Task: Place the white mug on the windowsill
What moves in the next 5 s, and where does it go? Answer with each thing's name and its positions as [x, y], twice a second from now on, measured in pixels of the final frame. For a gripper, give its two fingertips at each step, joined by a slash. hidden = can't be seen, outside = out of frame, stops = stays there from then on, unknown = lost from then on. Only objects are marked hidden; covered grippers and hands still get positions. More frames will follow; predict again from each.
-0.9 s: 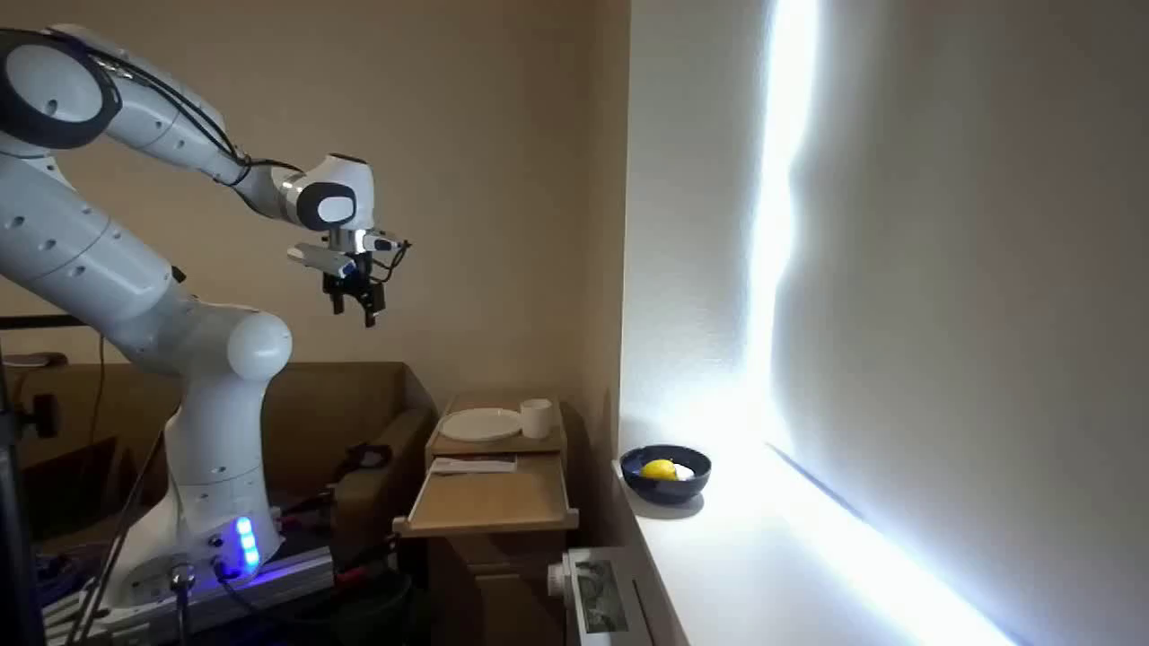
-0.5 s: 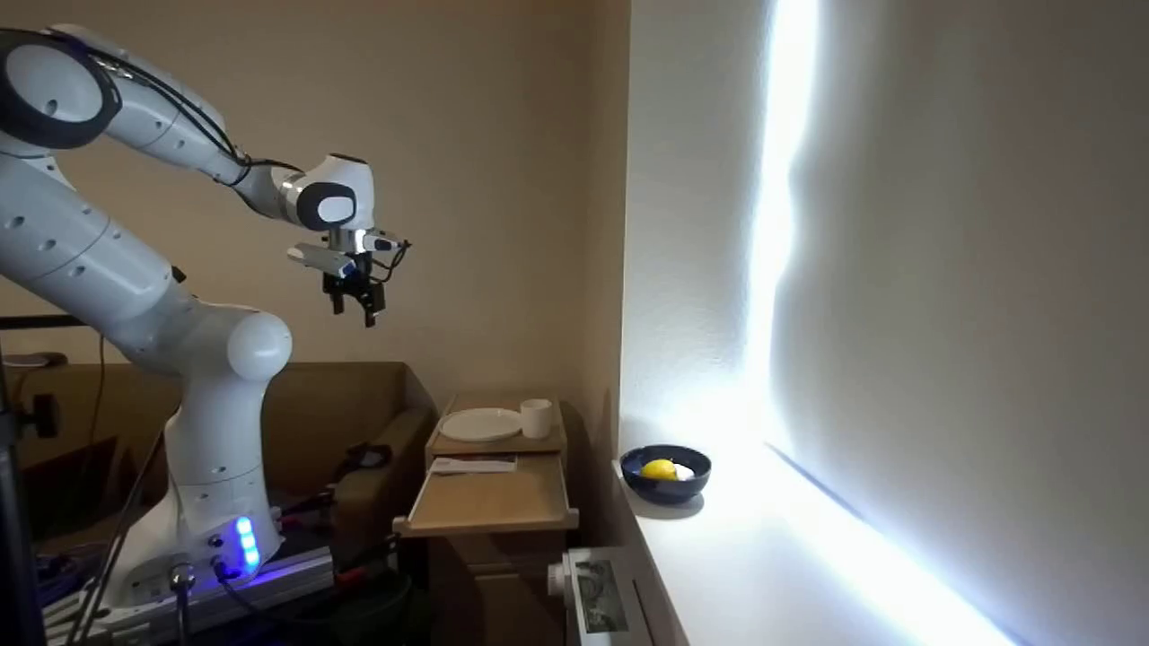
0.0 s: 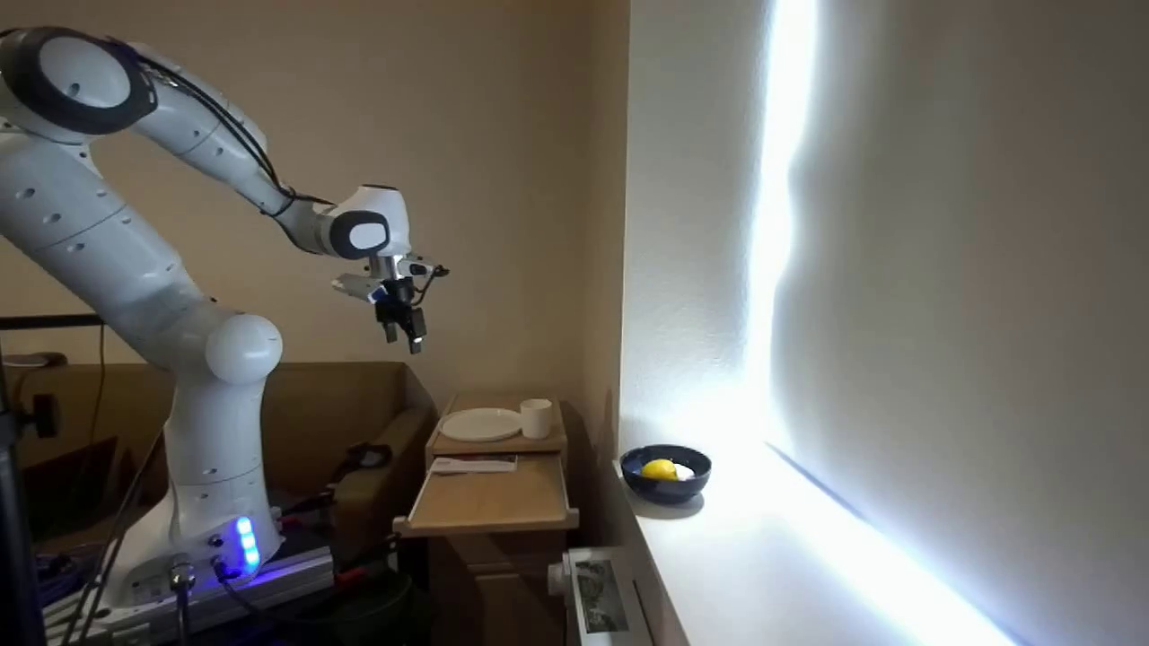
gripper: [416, 350]/[393, 340] [423, 367]/[409, 353] [434, 392]/[429, 379] [460, 387]/[463, 373] [479, 391]/[490, 376] [499, 389]/[517, 375] [510, 407]/[528, 393] [522, 415]/[538, 399] [519, 417]/[535, 401] [515, 426]/[531, 414] [521, 428]/[527, 423]

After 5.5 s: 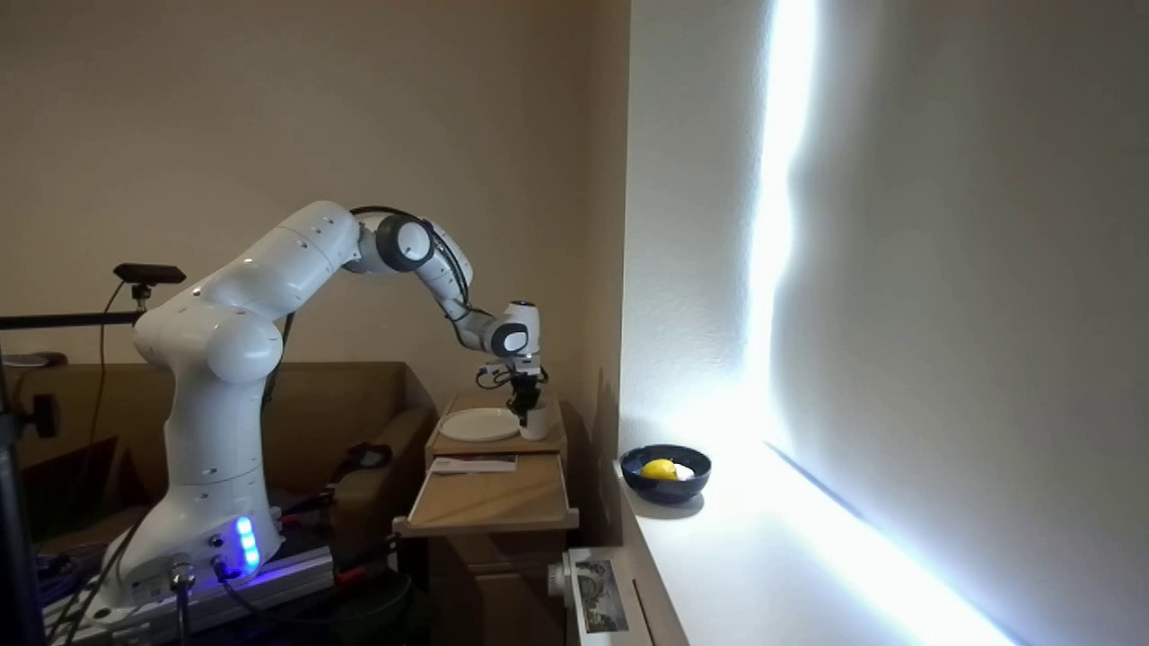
white mug: [535, 420] [535, 402] [524, 391] [523, 425] [526, 445] [574, 451] [651, 476] [693, 507] stops
gripper: [524, 426]/[526, 425] [538, 408]/[539, 407] [512, 392]/[513, 392] [501, 416]/[503, 416] [498, 438]/[501, 438] [545, 443]/[548, 443] [632, 467]/[635, 467] [671, 505]/[674, 506] [677, 506]/[679, 507] [669, 506]/[681, 513] [659, 467]/[690, 480]

